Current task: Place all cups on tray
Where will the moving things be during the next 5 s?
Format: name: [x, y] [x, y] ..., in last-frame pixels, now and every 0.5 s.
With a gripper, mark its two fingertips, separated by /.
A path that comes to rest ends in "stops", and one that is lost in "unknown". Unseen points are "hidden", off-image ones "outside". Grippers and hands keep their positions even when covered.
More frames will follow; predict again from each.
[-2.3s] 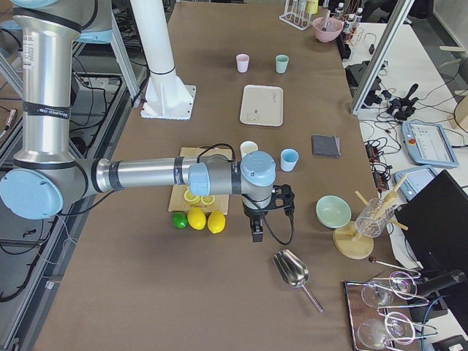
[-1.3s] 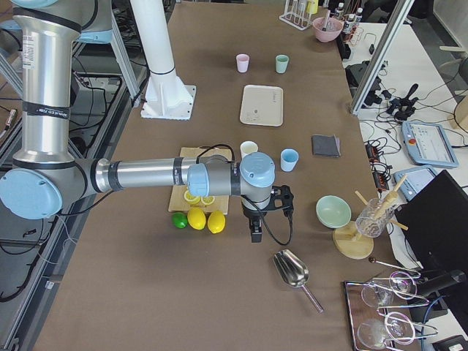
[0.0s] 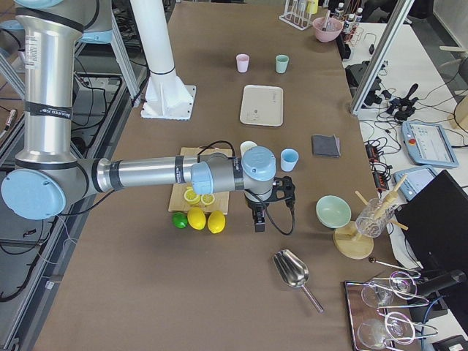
cream cup: [249, 152] [249, 152] [249, 152] [249, 152] [249, 150] [250, 148] [252, 141] [256, 121] [256, 110] stops
robot's left gripper: outside outside outside outside outside/[264, 5] [262, 15]/[263, 20] [257, 33]/[259, 38] [247, 45]/[247, 51] [243, 51]/[242, 57] [242, 56]/[242, 57] [244, 59]/[244, 59]
robot's right gripper: [256, 202]/[259, 227] [259, 172]/[260, 193] [256, 149]/[257, 167] [253, 145]/[254, 161] [251, 147]/[251, 162] [249, 152]/[249, 162] [254, 143]/[254, 143] [257, 123]/[257, 123] [256, 111]/[256, 111] [256, 111]/[256, 111] [257, 107]/[256, 113]

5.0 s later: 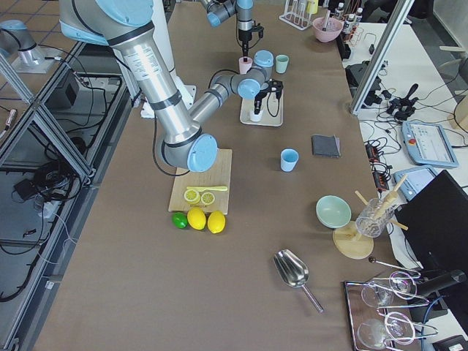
pink cup: [245, 66] [248, 73] [251, 81] [251, 84] [250, 87] [250, 87] [250, 87] [250, 87] [250, 87] [250, 87] hidden
blue cup: [289, 160] [289, 160] [289, 160] [289, 160] [289, 160] [288, 159] [288, 159] [284, 126] [278, 110] [271, 105] [271, 106]
robot's left gripper: [244, 59]/[244, 59] [248, 64]/[248, 64] [250, 74]/[250, 74] [249, 78]/[249, 80] [252, 70]/[253, 78] [262, 52]/[263, 61] [271, 39]/[271, 48] [277, 36]/[275, 45] [283, 37]/[281, 47] [284, 41]/[282, 51] [284, 48]/[283, 57]
robot's right gripper: [257, 107]/[256, 113] [263, 99]/[261, 114] [275, 114]/[274, 130] [287, 135]/[288, 152] [294, 149]/[295, 165] [290, 153]/[290, 168] [288, 159]/[288, 165] [285, 132]/[285, 132] [276, 107]/[276, 108] [269, 109]/[269, 110] [273, 104]/[272, 110]

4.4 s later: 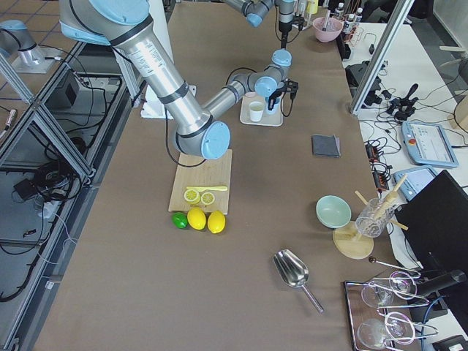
green cup: hidden hidden hidden [279, 66] [275, 77] [274, 84] [275, 86] stops
robot's left gripper: [284, 41]/[282, 50] [284, 47]/[283, 56] [281, 54]/[281, 61] [279, 58]/[279, 58] [274, 68]/[274, 69] [273, 81]/[273, 81] [273, 80]/[274, 84] [281, 52]/[281, 59] [285, 15]/[282, 23] outside/[272, 6] outside/[266, 4]
robot's right gripper: [270, 108]/[270, 109] [272, 107]/[271, 111] [282, 92]/[278, 107] [281, 107]/[279, 123] [276, 123]/[275, 140] [275, 129]/[274, 146] [274, 128]/[274, 145] [282, 132]/[283, 149] [282, 160]/[286, 179] [274, 182]/[279, 204] [267, 197]/[272, 220]

